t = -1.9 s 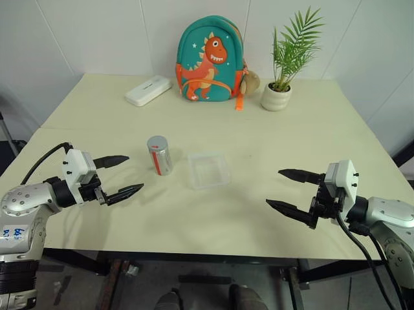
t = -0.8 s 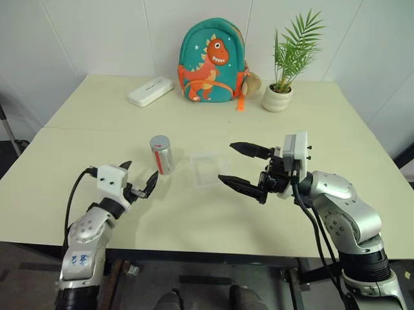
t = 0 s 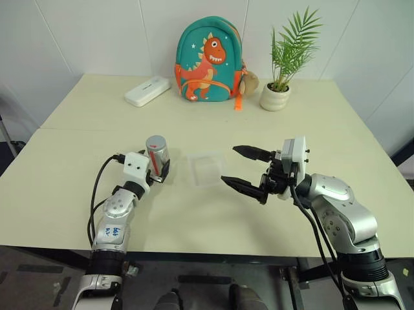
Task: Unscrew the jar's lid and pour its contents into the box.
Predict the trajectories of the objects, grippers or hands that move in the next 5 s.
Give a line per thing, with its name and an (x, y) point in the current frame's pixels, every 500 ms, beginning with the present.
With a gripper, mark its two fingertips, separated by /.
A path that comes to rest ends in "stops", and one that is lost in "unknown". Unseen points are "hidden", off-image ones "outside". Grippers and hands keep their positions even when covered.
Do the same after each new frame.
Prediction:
silver jar with red stripe: (159, 157) (159, 157) (148, 139) (184, 165) (185, 165) (190, 167) (201, 170) (200, 170) stops
gray lid with red arrow: (156, 143) (156, 143) (144, 125) (181, 147) (182, 148) (187, 150) (200, 154) (199, 155) (198, 152) stops
left gripper: (146, 150)/(170, 159) (146, 143)/(172, 150) (136, 129)/(162, 133) (183, 153)/(196, 167) (184, 154)/(196, 168) (190, 155)/(202, 170) (204, 158)/(214, 176) (204, 158)/(212, 175) (202, 156)/(210, 172) stops
right gripper: (232, 148)/(221, 177) (232, 152)/(220, 181) (228, 135)/(213, 160) (188, 128)/(171, 152) (182, 133)/(169, 155) (182, 139)/(174, 159) (189, 144)/(191, 168) (187, 134)/(189, 166) (180, 131)/(177, 162) (181, 131)/(176, 162) (196, 131)/(192, 162)

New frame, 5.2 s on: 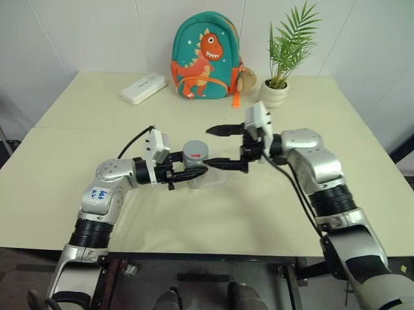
right gripper: (205, 131)/(202, 161) (218, 125)/(211, 152) (187, 135)/(181, 163) (208, 128)/(200, 153) (229, 118)/(220, 142) (200, 126)/(194, 154) (186, 133)/(180, 162) (192, 134)/(187, 162) (196, 136)/(190, 163) (200, 137)/(194, 164) (206, 139)/(201, 165)

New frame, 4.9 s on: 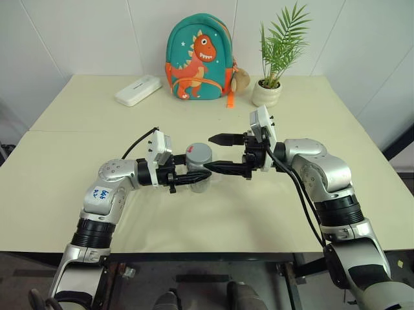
silver jar with red stripe: (199, 170) (200, 169) (199, 169) (199, 169) (196, 170) (192, 167) (190, 158) (179, 142) (170, 123) (186, 116) (184, 126)
gray lid with red arrow: (199, 153) (199, 153) (199, 153) (199, 152) (232, 121) (262, 165) (261, 172) (260, 174) (263, 175) stops
left gripper: (203, 158)/(212, 173) (204, 158)/(212, 173) (204, 158)/(212, 173) (204, 158)/(212, 172) (201, 160)/(209, 175) (196, 156)/(206, 170) (194, 147)/(204, 162) (182, 133)/(192, 142) (176, 123)/(181, 114) (193, 117)/(201, 114) (191, 126)/(199, 124)
right gripper: (208, 139)/(202, 165) (199, 139)/(196, 166) (192, 137)/(190, 164) (190, 139)/(188, 160) (228, 110)/(222, 119) (262, 155)/(250, 165) (259, 158)/(247, 170) (244, 149)/(234, 174) (250, 159)/(240, 184) (248, 162)/(237, 186) (245, 161)/(233, 184)

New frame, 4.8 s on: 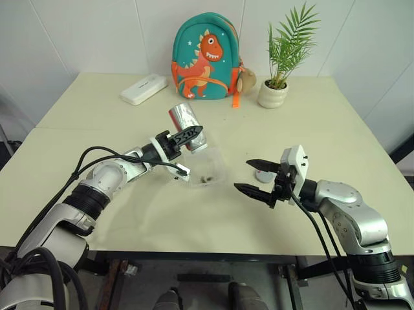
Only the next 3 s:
silver jar with red stripe: (188, 128) (178, 123) (103, 123) (96, 149) (98, 151) (99, 152) (97, 154)
small brown capsule: (202, 179) (195, 179) stops
small brown capsule: (204, 181) (204, 174) stops
small brown capsule: (209, 179) (215, 172) stops
left gripper: (195, 129)/(204, 127) (184, 123)/(191, 119) (92, 117)/(113, 120) (82, 141)/(105, 141) (91, 147)/(114, 156) (100, 153)/(122, 172) (124, 160)/(140, 188)
right gripper: (245, 162)/(234, 184) (245, 160)/(232, 183) (246, 158)/(235, 182) (238, 139)/(228, 170) (243, 144)/(233, 173) (248, 148)/(238, 176) (256, 149)/(247, 176)

